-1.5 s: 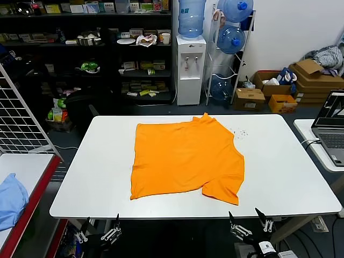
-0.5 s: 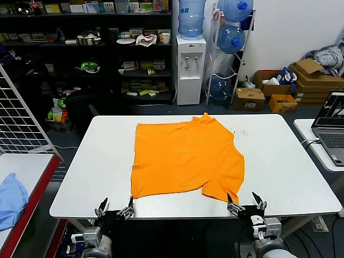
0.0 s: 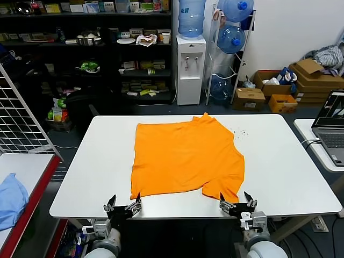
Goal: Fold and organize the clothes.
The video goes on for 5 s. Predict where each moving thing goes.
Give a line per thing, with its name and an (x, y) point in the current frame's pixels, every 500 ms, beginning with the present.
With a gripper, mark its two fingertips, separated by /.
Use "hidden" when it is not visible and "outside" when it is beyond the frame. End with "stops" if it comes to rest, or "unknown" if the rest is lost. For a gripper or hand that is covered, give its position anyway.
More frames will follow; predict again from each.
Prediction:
orange T-shirt: (187, 158) (187, 159) (188, 159) (189, 164) (191, 165) (191, 158) (191, 155) stops
robot's left gripper: (117, 195)/(139, 193) (127, 195)/(139, 195) (134, 197)/(135, 197) (130, 198)/(131, 198) (129, 198)/(130, 198) (134, 172)/(135, 172) (133, 159)/(135, 159) (124, 158)/(138, 158) (124, 175)/(143, 174) (126, 178)/(146, 178) (129, 179)/(146, 179)
robot's right gripper: (241, 188)/(220, 189) (231, 189)/(223, 189) (229, 190)/(227, 190) (238, 193)/(236, 193) (239, 187)/(237, 187) (232, 161)/(230, 161) (228, 151)/(221, 151) (238, 145)/(220, 147) (251, 160)/(231, 163) (255, 168)/(235, 170) (250, 168)/(238, 169)

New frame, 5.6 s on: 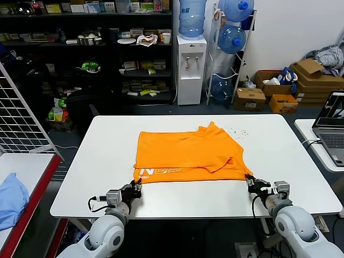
orange T-shirt: (191, 155) (188, 160) (187, 171) (187, 179) stops
robot's left gripper: (138, 180)/(141, 180) (133, 182)/(135, 182) (129, 192)/(130, 192) (125, 203)/(134, 203) (116, 182)/(137, 183) (127, 150)/(145, 149) (124, 144)/(141, 144) (126, 151)/(143, 151) (133, 152)/(142, 152) (138, 151)/(139, 151) (136, 149)/(138, 149)
robot's right gripper: (246, 170)/(244, 170) (246, 174)/(245, 174) (248, 192)/(246, 192) (254, 193)/(245, 194) (256, 159)/(235, 161) (235, 132)/(216, 131) (220, 131)/(203, 130) (215, 135)/(198, 135) (211, 138)/(201, 137) (207, 137)/(205, 137) (210, 135)/(209, 135)

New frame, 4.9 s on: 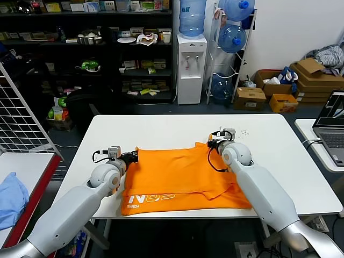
orange T-shirt: (188, 179) (187, 178) (187, 185) (188, 190) (190, 192) (190, 192) (190, 192) (189, 191) (178, 189) (142, 188) (118, 187)
robot's left gripper: (137, 150)/(138, 150) (134, 149)/(135, 149) (135, 157)/(137, 157) (137, 172)/(140, 172) (127, 178)/(142, 181) (121, 186)/(141, 189) (127, 191)/(138, 192) (133, 190)/(135, 190) (123, 180)/(124, 180) (80, 179)/(82, 179) (61, 176)/(63, 176)
robot's right gripper: (209, 135)/(208, 135) (219, 140)/(217, 140) (231, 153)/(229, 153) (237, 162)/(232, 163) (246, 164)/(228, 167) (249, 167)/(228, 170) (251, 168)/(229, 171) (250, 168)/(229, 171) (248, 166)/(227, 168) (241, 162)/(221, 165) (240, 163)/(220, 166)

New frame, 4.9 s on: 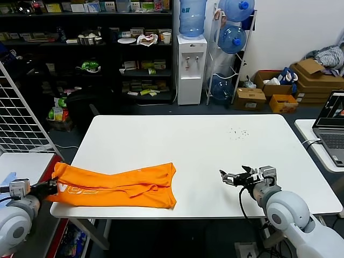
orange T-shirt: (115, 188) (131, 187) (136, 187) (141, 187) (146, 187) (146, 187) (146, 187) (146, 187) (146, 187) (146, 187) (133, 182)
robot's left gripper: (56, 176)/(58, 175) (107, 178)/(109, 178) (146, 175)/(148, 175) (161, 175)/(162, 175) (153, 172)/(166, 171) (109, 174)/(128, 173) (105, 179)/(122, 179) (107, 182)/(124, 183) (113, 183)/(124, 184) (120, 183)/(121, 183) (115, 173)/(117, 173)
robot's right gripper: (240, 162)/(220, 166) (249, 169)/(228, 170) (252, 172)/(231, 172) (253, 172)/(232, 172) (253, 171)/(232, 171) (252, 171)/(231, 172) (252, 172)/(232, 172) (253, 172)/(232, 173) (253, 172)/(232, 173) (253, 172)/(232, 172) (251, 169)/(231, 170)

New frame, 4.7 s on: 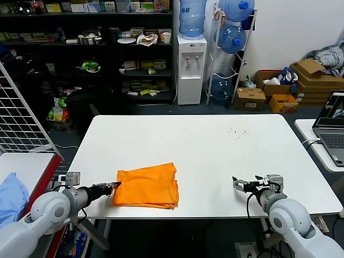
orange T-shirt: (147, 187) (124, 180) (101, 173) (105, 171) (108, 170) (159, 173) (193, 171) (199, 170) (201, 173) stops
robot's left gripper: (120, 181)/(121, 181) (108, 167)/(109, 167) (76, 155)/(78, 155) (50, 149)/(52, 149) (107, 157)/(108, 157) (193, 162)/(194, 162) (222, 164)/(224, 164) (227, 161)/(228, 161) (206, 149)/(220, 149) (138, 145)/(159, 148) (113, 172)/(137, 176)
robot's right gripper: (253, 172)/(232, 172) (250, 167)/(230, 168) (247, 162)/(227, 164) (246, 162)/(226, 164) (250, 165)/(229, 166) (257, 167)/(236, 167) (269, 165)/(246, 165) (279, 163)/(254, 163) (274, 151)/(250, 153) (271, 154)/(247, 157) (278, 170)/(253, 172)

